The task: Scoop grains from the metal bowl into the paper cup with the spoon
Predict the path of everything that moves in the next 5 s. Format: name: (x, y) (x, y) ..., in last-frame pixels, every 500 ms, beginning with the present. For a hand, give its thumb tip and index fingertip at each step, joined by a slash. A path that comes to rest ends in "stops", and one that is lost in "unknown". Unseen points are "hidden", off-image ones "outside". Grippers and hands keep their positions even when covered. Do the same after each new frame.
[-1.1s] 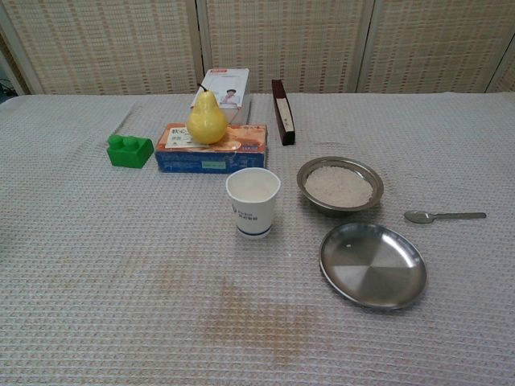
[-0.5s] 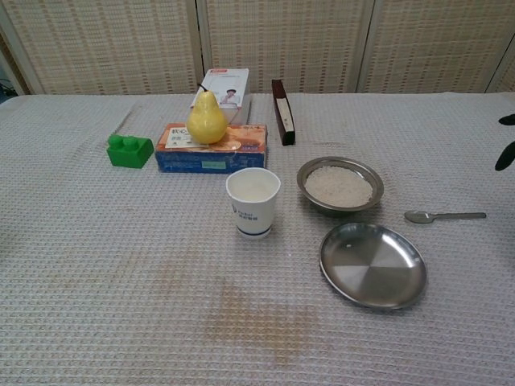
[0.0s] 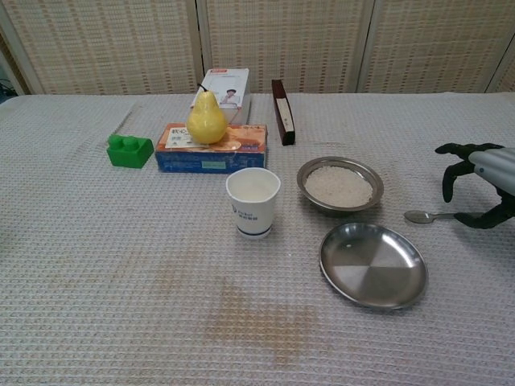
small metal spoon: (443, 216) (443, 216) (443, 216) (445, 216) (440, 192) (414, 149) (380, 138) (361, 156) (353, 170) stops
five-fingered robot hand: (455, 216)/(447, 200) (443, 221)/(439, 210) (441, 223)/(438, 214) (443, 221)/(441, 213) (438, 196)/(437, 188) (414, 153)/(412, 146) (384, 141)/(381, 134) (367, 159)/(362, 152) (357, 174)/(351, 166) (352, 179)/(348, 171) (355, 177)/(352, 170)

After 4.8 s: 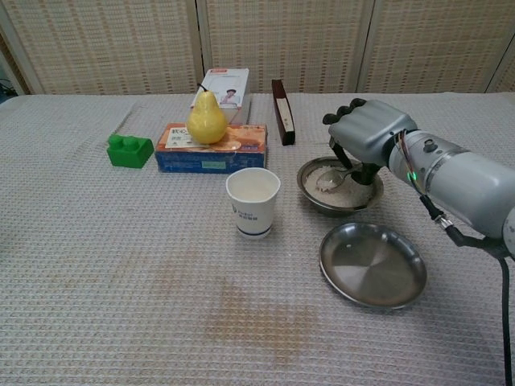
small metal spoon: (350, 171) (350, 172) (324, 158) (301, 154) (284, 156) (276, 157) (276, 153) (273, 146) (270, 146) (299, 144) (377, 200)
five-fingered robot hand: (352, 175)/(350, 167) (352, 177)/(349, 169) (323, 163)/(322, 155) (299, 160)/(297, 152) (285, 161)/(282, 153) (282, 162)/(275, 154) (284, 159)/(274, 153) (280, 152)/(271, 147) (278, 152)/(268, 148) (305, 149)/(299, 141) (377, 206)/(374, 196)

